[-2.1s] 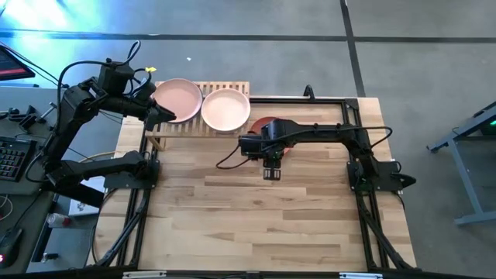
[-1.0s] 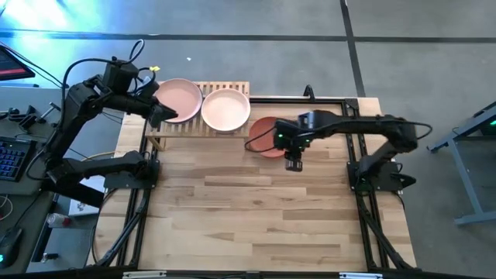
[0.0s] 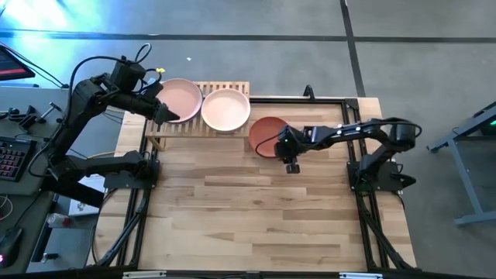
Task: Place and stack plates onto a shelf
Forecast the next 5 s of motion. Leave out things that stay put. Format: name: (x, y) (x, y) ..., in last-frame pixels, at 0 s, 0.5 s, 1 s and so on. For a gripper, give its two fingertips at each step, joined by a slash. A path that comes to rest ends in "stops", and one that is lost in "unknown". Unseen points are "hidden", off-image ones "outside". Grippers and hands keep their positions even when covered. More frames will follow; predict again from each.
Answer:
terracotta red plate: (270, 137) (270, 136) (281, 132) (288, 129) (284, 117) (279, 106) (265, 109) (244, 123) (234, 128) stops
robot's left gripper: (177, 116)/(179, 118) (177, 116)/(179, 118) (177, 117)/(179, 118) (177, 117)/(178, 119) (174, 120)/(177, 122) (175, 120)/(178, 120) (174, 119)/(177, 118) (173, 117)/(177, 116) (187, 116)/(190, 115) (203, 119)/(207, 119) (207, 121)/(210, 121)
robot's right gripper: (279, 160)/(278, 155) (279, 156)/(279, 154) (280, 150)/(280, 150) (287, 149)/(287, 149) (292, 144)/(292, 144) (287, 130)/(287, 130) (271, 130)/(271, 130) (258, 143)/(258, 143) (252, 147)/(252, 147) stops

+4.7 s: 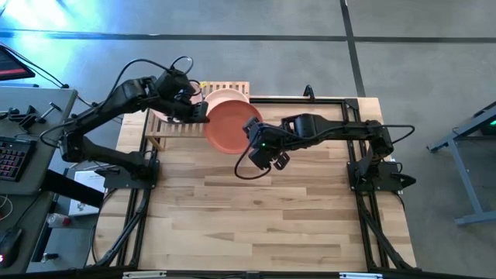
terracotta red plate: (233, 126) (235, 127) (237, 127) (237, 127) (236, 126) (235, 126) (233, 127) (226, 123) (206, 112) (184, 98) (175, 97)
robot's left gripper: (205, 121)/(209, 121) (209, 123)/(210, 123) (209, 123)/(210, 123) (209, 123)/(210, 123) (209, 123)/(210, 123) (207, 121)/(210, 122) (209, 121)/(209, 121) (206, 120)/(206, 120) (183, 109)/(183, 109) (157, 106)/(157, 106) (149, 106)/(149, 106)
robot's right gripper: (253, 146)/(253, 146) (255, 147)/(255, 147) (255, 146)/(255, 146) (253, 146)/(253, 146) (253, 146)/(253, 146) (251, 146)/(251, 146) (250, 144)/(250, 143) (254, 143)/(252, 138) (263, 140)/(261, 134) (267, 141)/(265, 135) (269, 142)/(267, 135)

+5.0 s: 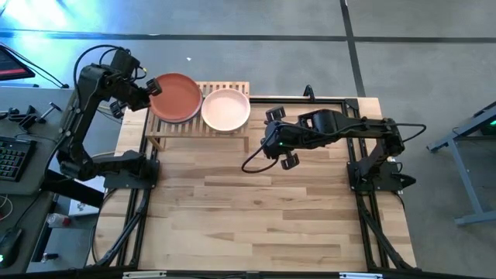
robot's left gripper: (149, 106)/(149, 106) (150, 105)/(151, 105) (153, 105)/(156, 103) (151, 108)/(156, 106) (165, 107)/(170, 106) (181, 103)/(185, 104) (201, 125)/(202, 129) (191, 156)/(189, 161) (188, 164)/(186, 169) (191, 162)/(189, 167) (197, 163)/(196, 168)
robot's right gripper: (269, 142)/(267, 135) (269, 142)/(267, 135) (268, 143)/(267, 136) (268, 144)/(266, 137) (268, 144)/(267, 137) (268, 135)/(268, 129) (265, 125)/(268, 120) (262, 124)/(266, 119) stops

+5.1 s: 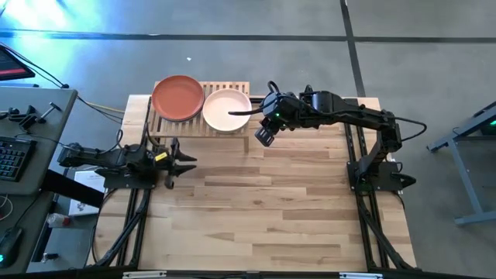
robot's right gripper: (261, 122)/(264, 117) (267, 121)/(271, 116) (309, 120)/(312, 115) (312, 139)/(314, 134) (306, 153)/(306, 149) (307, 159)/(307, 155) (312, 160)/(312, 155) (312, 155)/(313, 151) stops

